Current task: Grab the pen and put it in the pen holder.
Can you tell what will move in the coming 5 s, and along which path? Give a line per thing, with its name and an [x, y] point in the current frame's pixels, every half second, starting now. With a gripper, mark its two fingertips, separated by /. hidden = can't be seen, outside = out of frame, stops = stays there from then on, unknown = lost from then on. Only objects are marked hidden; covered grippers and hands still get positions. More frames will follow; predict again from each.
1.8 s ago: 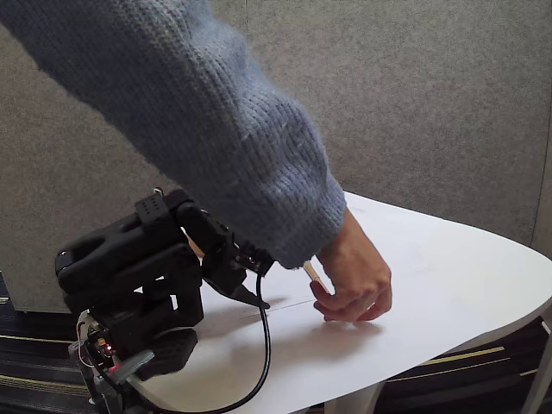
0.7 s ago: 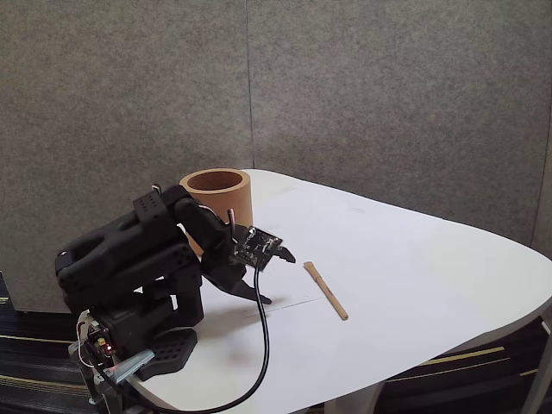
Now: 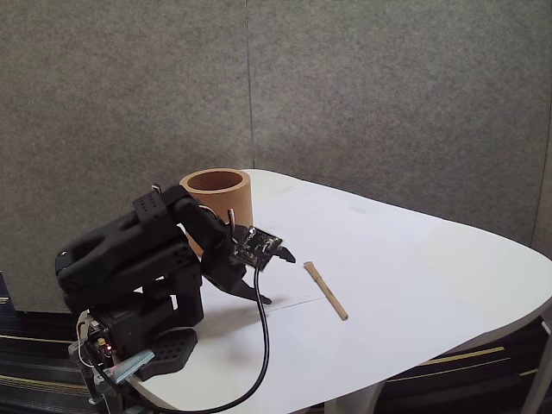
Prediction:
gripper: [248, 317]/[277, 320] [248, 317]/[276, 321] [248, 317]/[276, 321] [248, 317]/[276, 321] [248, 317]/[276, 321] [248, 317]/[276, 321] [248, 317]/[276, 321] [247, 317]/[276, 321] [257, 300]/[286, 301] [275, 247]/[304, 246] [299, 245]/[324, 255]

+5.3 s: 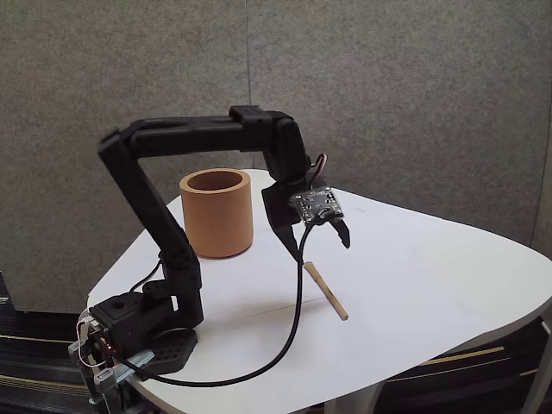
gripper: [306, 268]/[330, 280] [304, 293]/[327, 309] [303, 304]/[326, 321] [305, 306]/[327, 322] [302, 314]/[324, 331] [302, 314]/[324, 331] [295, 318]/[318, 336] [285, 320]/[308, 339] [273, 322]/[299, 341] [273, 321]/[299, 341] [284, 324]/[310, 341]

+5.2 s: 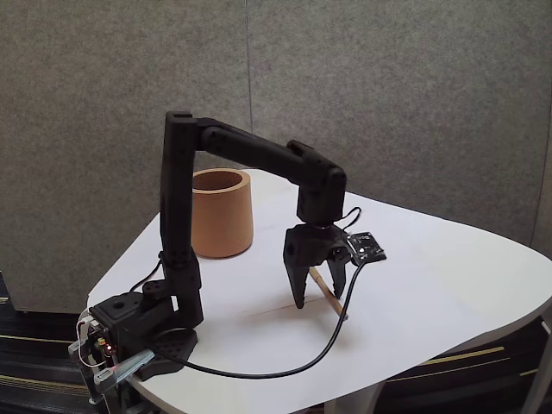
tan wooden pen: [326, 291] [317, 292] [308, 294] [300, 295] [299, 295] [299, 291] [301, 263] [302, 208] [289, 161] [268, 128] [247, 117]
gripper: [289, 322]/[315, 339] [293, 316]/[320, 330] [297, 319]/[323, 332] [301, 316]/[301, 316] [299, 318]/[299, 319] [300, 308]/[300, 308] [314, 275]/[314, 275] [317, 219]/[317, 219] [302, 170]/[303, 170] [288, 121]/[288, 121] [259, 109]/[259, 109]

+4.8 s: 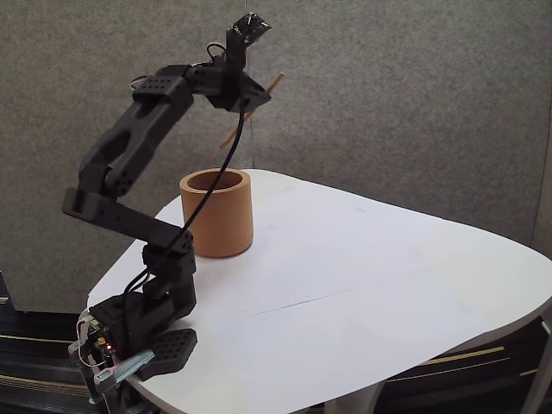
tan wooden pen: [252, 110] [239, 126] [227, 141] [216, 156] [216, 171] [217, 183] [220, 188] [222, 194] stops
gripper: [265, 106]/[265, 106] [253, 107]/[253, 107] [227, 125]/[227, 125] [222, 152]/[222, 152] [223, 169]/[223, 168] [221, 173]/[222, 168] [222, 167]/[228, 145] [233, 106]/[238, 84] [281, 139]/[297, 123] [266, 225]/[287, 223] [262, 265]/[284, 266]

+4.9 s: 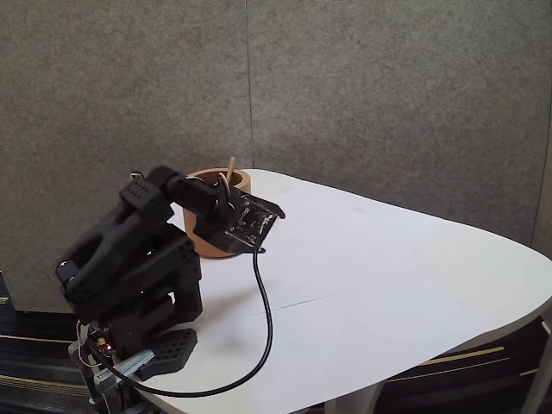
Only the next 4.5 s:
gripper: [264, 258]/[285, 259] [258, 277]/[279, 279] [253, 290]/[275, 292] stops

